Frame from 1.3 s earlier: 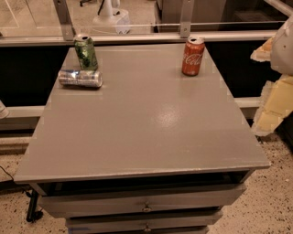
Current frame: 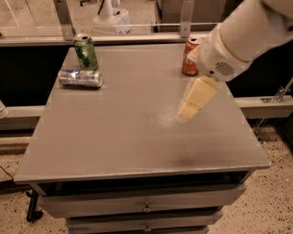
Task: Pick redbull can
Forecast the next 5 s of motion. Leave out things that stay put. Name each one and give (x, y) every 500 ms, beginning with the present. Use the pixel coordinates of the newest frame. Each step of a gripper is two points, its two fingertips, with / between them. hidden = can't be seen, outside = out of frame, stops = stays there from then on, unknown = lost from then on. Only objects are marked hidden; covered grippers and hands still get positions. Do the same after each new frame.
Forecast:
silver and blue Red Bull can: (80, 79) (80, 79) (80, 79) (80, 79) (80, 79) (80, 79) (80, 79) (80, 79) (80, 79) (82, 76) (84, 72)
robot gripper: (181, 119)/(189, 57) (160, 116)/(173, 57) (139, 113)/(157, 58) (119, 110)/(141, 58) (102, 106)/(125, 55) (92, 98)/(114, 50) (85, 91)/(107, 49) (76, 92)/(99, 54) (75, 87)/(90, 64) (80, 83)/(90, 67) (82, 80)/(92, 64)

